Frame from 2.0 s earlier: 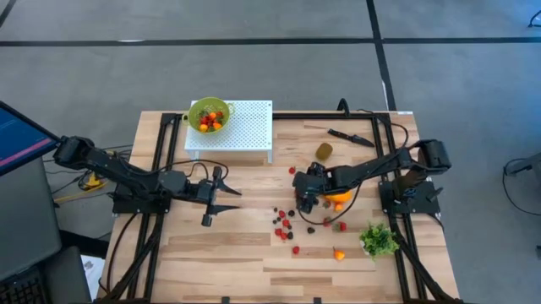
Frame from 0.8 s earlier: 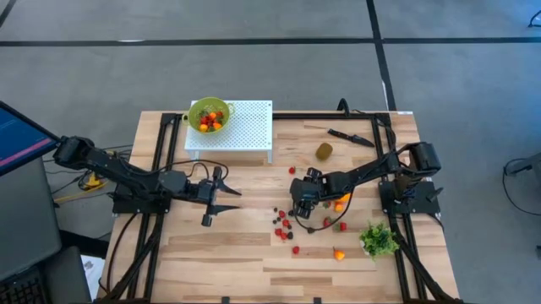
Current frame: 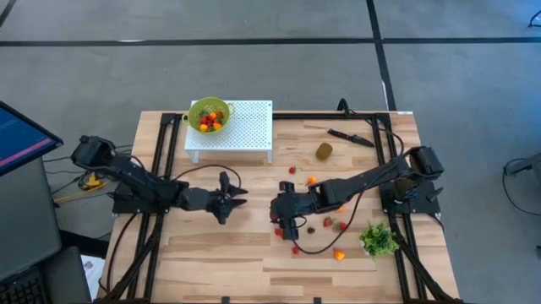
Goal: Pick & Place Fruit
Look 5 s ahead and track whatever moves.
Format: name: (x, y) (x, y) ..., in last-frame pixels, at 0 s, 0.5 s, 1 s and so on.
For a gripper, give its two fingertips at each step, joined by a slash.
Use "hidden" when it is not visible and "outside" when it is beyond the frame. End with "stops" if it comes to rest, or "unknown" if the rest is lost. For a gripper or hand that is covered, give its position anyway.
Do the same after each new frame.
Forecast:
red apple: (276, 216) (268, 207) (259, 198) (253, 192) (252, 191) (252, 191) (252, 187) (236, 135) (215, 110) (214, 111) (210, 112)
robot's left gripper: (249, 192)/(248, 200) (259, 189)/(257, 202) (262, 189)/(262, 200) (262, 184)/(264, 194) (262, 184)/(264, 190) (262, 185)/(264, 192) (261, 178)/(263, 186) (238, 122)/(245, 130) (213, 100)/(223, 107) (212, 101)/(223, 108) (215, 105)/(230, 116)
robot's right gripper: (271, 221)/(271, 209) (263, 215)/(263, 203) (254, 201)/(255, 188) (246, 196)/(246, 183) (246, 198)/(246, 184) (246, 198)/(246, 184) (259, 192)/(258, 175) (280, 169)/(284, 154) stops

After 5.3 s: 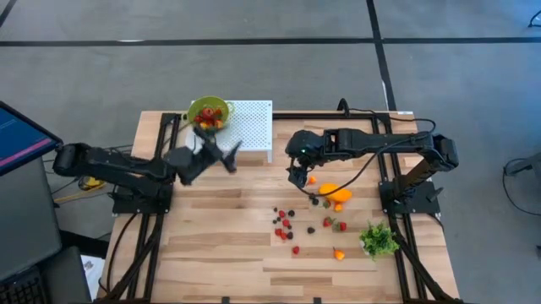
small orange fruit: (311, 180) hidden hidden hidden hidden hidden hidden (294, 195) (274, 202) (269, 201) (267, 201)
robot's left gripper: (232, 127)/(243, 142) (247, 201)/(242, 221) (247, 203)/(241, 223) (247, 203)/(241, 223) (247, 203)/(241, 223) (247, 203)/(241, 223) (247, 203)/(241, 223) (247, 196)/(244, 216) (254, 200)/(251, 216) (260, 197)/(260, 210) (273, 190)/(274, 202)
robot's right gripper: (287, 170)/(293, 157) (304, 182)/(311, 168) (305, 176)/(313, 166) (305, 182)/(313, 172) (306, 185)/(313, 175) (307, 182)/(311, 178) (308, 182)/(310, 179) (289, 199)/(290, 195) (269, 203)/(269, 198) (267, 204)/(266, 199) (265, 204)/(264, 198)

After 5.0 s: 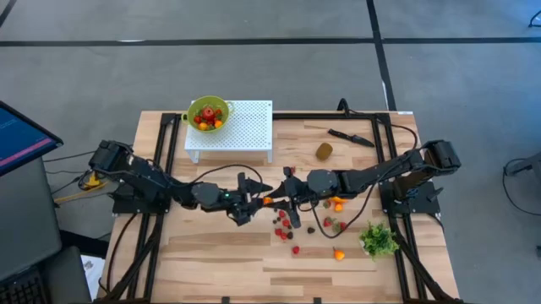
small orange fruit: (267, 201) (266, 200) (266, 199) (254, 179) (232, 145) (211, 111) (211, 104) (213, 108) hidden hidden (207, 123)
robot's left gripper: (273, 190)/(274, 202) (273, 194)/(274, 201) (273, 195)/(273, 201) (273, 194)/(273, 199) (265, 174)/(267, 179) (221, 105)/(228, 110) (212, 99)/(217, 103) (212, 102)/(219, 106) (209, 101)/(222, 109) (245, 149)/(252, 162) (251, 198)/(249, 213)
robot's right gripper: (265, 204)/(264, 198) (264, 202)/(263, 197) (264, 202)/(263, 197) (263, 203)/(263, 192) (275, 185)/(276, 171) (283, 165)/(286, 153) (280, 165)/(284, 154) (281, 167)/(286, 156) (281, 167)/(286, 156) (284, 174)/(288, 162) (289, 172)/(294, 161)

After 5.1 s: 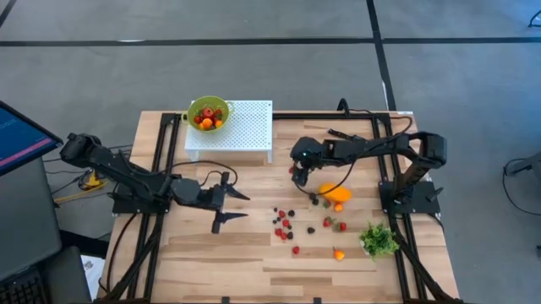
red berry: (292, 171) (292, 171) (292, 170) (292, 169) (287, 178) (282, 186) (278, 193) (276, 189) (273, 185) stops
robot's left gripper: (250, 199)/(248, 214) (251, 199)/(249, 213) (251, 198)/(249, 212) (251, 198)/(249, 212) (256, 193)/(256, 205) (268, 187)/(269, 198) (271, 179)/(272, 188) (276, 179)/(277, 189) stops
robot's right gripper: (291, 170)/(296, 159) (298, 171)/(303, 160) (298, 170)/(300, 167) (298, 175)/(298, 175) (289, 194)/(289, 194) (288, 196)/(288, 196) (283, 192)/(283, 192) (278, 185)/(278, 185) (278, 185)/(278, 185) (278, 185)/(278, 185) (280, 189)/(280, 182)

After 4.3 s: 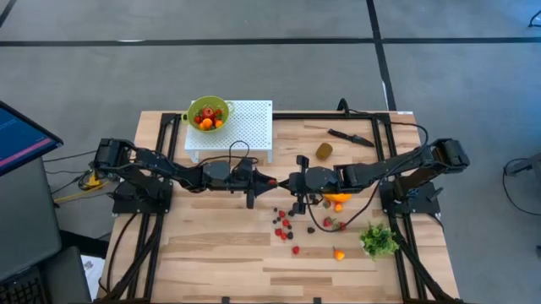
red berry: (272, 182) (272, 182) (253, 160) (222, 123) (212, 116) stops
robot's left gripper: (277, 182)/(277, 185) (277, 181)/(277, 185) (267, 159)/(267, 164) (223, 118)/(227, 121) (212, 111)/(217, 115) (215, 114)/(224, 121) (242, 157)/(244, 167) (253, 199)/(252, 209) (257, 202)/(255, 212) stops
robot's right gripper: (278, 185)/(278, 185) (278, 186)/(278, 183) (285, 192)/(288, 178) (286, 189)/(290, 175) (286, 189)/(290, 175) (286, 190)/(290, 176) (290, 209)/(293, 195) (292, 223)/(295, 209) (292, 217)/(295, 204) (290, 220)/(293, 207) (289, 216)/(291, 210)

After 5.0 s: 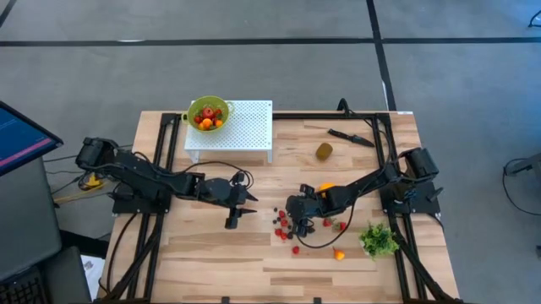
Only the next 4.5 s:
blackberry: hidden hidden (278, 195) (275, 191) (271, 185) (270, 183) (270, 184) (270, 180) (249, 143) (227, 115)
robot's left gripper: (258, 202)/(257, 211) (258, 202)/(257, 211) (261, 201)/(259, 211) (264, 195)/(263, 205) (266, 186)/(266, 196) (266, 181)/(267, 189) (266, 184)/(266, 184) (266, 184)/(266, 184) (244, 140)/(244, 140) (220, 113)/(220, 113)
robot's right gripper: (289, 216)/(291, 210) (291, 216)/(292, 210) (283, 205)/(284, 199) (273, 193)/(274, 187) (269, 187)/(271, 182) (269, 185)/(270, 179) (269, 185)/(270, 179) (268, 195)/(271, 181) stops

